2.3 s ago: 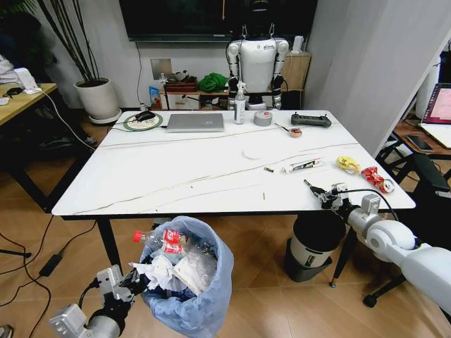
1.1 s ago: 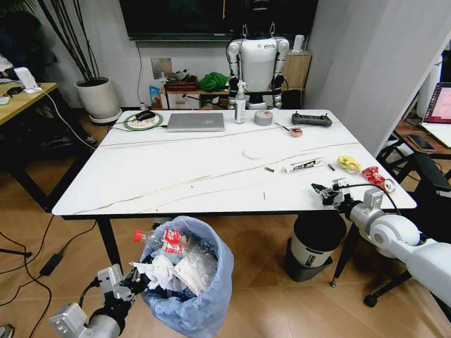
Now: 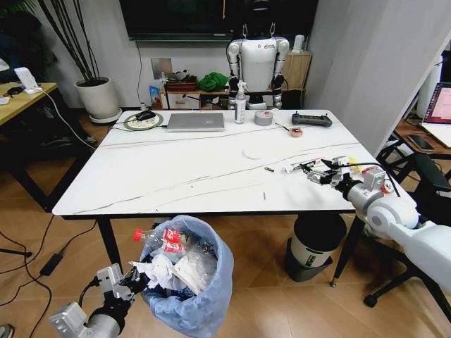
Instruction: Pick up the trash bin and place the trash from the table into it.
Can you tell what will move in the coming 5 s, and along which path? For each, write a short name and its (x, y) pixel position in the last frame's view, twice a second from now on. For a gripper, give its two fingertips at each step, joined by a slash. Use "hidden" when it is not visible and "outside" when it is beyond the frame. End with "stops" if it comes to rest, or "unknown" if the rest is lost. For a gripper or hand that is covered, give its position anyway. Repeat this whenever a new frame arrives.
small black and copper battery: (332, 167) (332, 167) (332, 167) (332, 167) (332, 167) (332, 167) (332, 167) (334, 169) (335, 170) (328, 162) (302, 145)
robot's right gripper: (322, 161)/(303, 165) (338, 162)/(317, 166) (339, 165)/(320, 169) (340, 168)/(321, 170) (343, 169)/(323, 170) (341, 169)/(322, 170) (338, 168)/(322, 169) (334, 169)/(328, 170) (338, 171)/(337, 171) (331, 163)/(331, 163) (306, 145)/(306, 145)

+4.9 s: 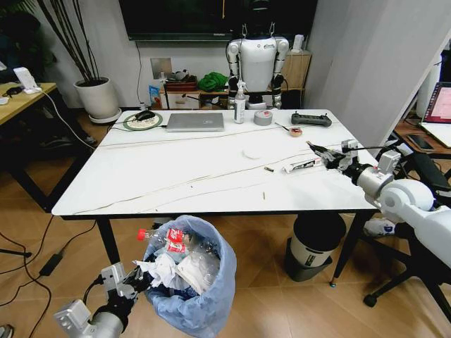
trash bin with blue liner: (190, 275) (190, 275) (192, 275) (198, 277) (197, 277) (194, 276) (193, 275) (194, 275) (193, 275) stops
small black and copper battery: (311, 144) (267, 146) (240, 175) (206, 193) (185, 203) (175, 215) (181, 223) hidden hidden hidden hidden
robot's left gripper: (152, 257)/(152, 257) (151, 256)/(152, 256) (155, 256)/(155, 255) (160, 259)/(160, 259) (159, 257)/(159, 257) (156, 256)/(156, 256) (154, 255)/(154, 255) (155, 255)/(155, 255) (155, 257)/(155, 257) (153, 256)/(153, 256) (151, 255)/(151, 255)
robot's right gripper: (315, 148)/(314, 148) (271, 150)/(271, 151) (245, 180)/(244, 181) (210, 195)/(210, 195) (196, 203)/(196, 203) (182, 218)/(182, 218) (189, 225)/(188, 226) (199, 218)/(194, 231) (231, 166)/(217, 184) (256, 146)/(239, 155) (266, 156)/(249, 163)

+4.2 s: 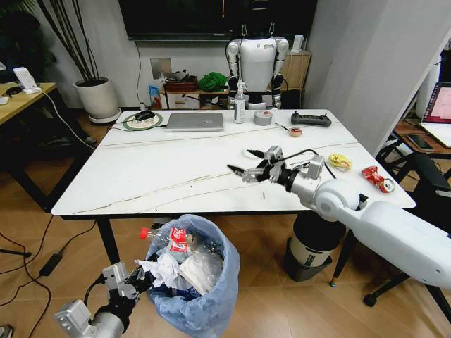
small black and gold battery: hidden hidden hidden (269, 169) (269, 169) (269, 169) (269, 169) (269, 169) (266, 164) (236, 149) (216, 176)
robot's right gripper: (245, 154)/(229, 168) (260, 149)/(243, 157) (271, 159)/(254, 165) (274, 167)/(258, 175) (272, 167)/(256, 176) (276, 166)/(261, 173) (272, 168)/(265, 172) (269, 171)/(269, 171) (266, 164)/(266, 164) (238, 151)/(238, 151) (212, 173)/(212, 174)

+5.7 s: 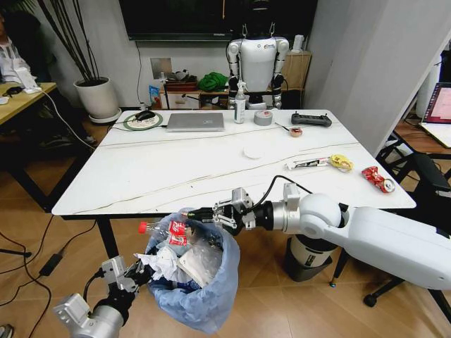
robot's right gripper: (193, 217)/(193, 217) (192, 227)/(192, 227) (200, 210)/(198, 225) (260, 128)/(243, 144) (291, 141)/(270, 151) (292, 130)/(271, 138) (258, 133)/(242, 142) (248, 136)/(233, 146) (253, 145)/(240, 156) (260, 148)/(247, 158) (258, 149)/(245, 159)

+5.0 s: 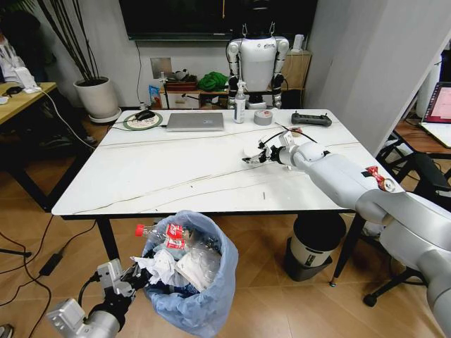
round white lid: (254, 152) (254, 151) (256, 148) (256, 136) (247, 128) (234, 177) (210, 208) (188, 224) (182, 240) (181, 246) (178, 253)
robot's right gripper: (258, 149)/(245, 159) (253, 154)/(245, 159) (252, 157)/(251, 157) (255, 143)/(255, 143) (244, 125)/(244, 125) (230, 188)/(230, 188) (203, 221)/(203, 221) (178, 238)/(178, 238) (184, 236)/(182, 242) (192, 223)/(184, 247) (234, 182)/(221, 203)

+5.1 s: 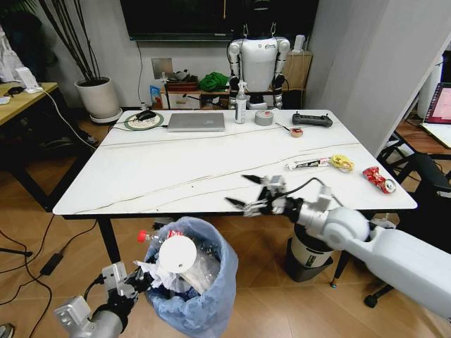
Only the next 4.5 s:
crumpled yellow wrapper: (341, 163) (341, 163) (341, 163) (341, 163) (341, 163) (336, 163) (315, 163) (297, 163) stops
white toothpaste tube: (307, 164) (307, 164) (307, 164) (307, 164) (307, 164) (303, 164) (281, 164) (263, 164) stops
robot's left gripper: (152, 260)/(152, 260) (141, 254)/(142, 254) (143, 252)/(143, 252) (143, 254)/(143, 254) (146, 257)/(147, 257) (148, 257)/(148, 257) (149, 257)/(149, 257) (149, 256)/(149, 256) (148, 256)/(148, 256) (145, 257)/(145, 257)
robot's right gripper: (246, 177)/(233, 196) (305, 158)/(287, 169) (368, 162)/(344, 169) (402, 180)/(373, 186) (396, 197)/(368, 202) (392, 198)/(365, 202) (392, 199)/(365, 203) (388, 200)/(362, 205) (386, 180)/(358, 185) (356, 174)/(334, 174)

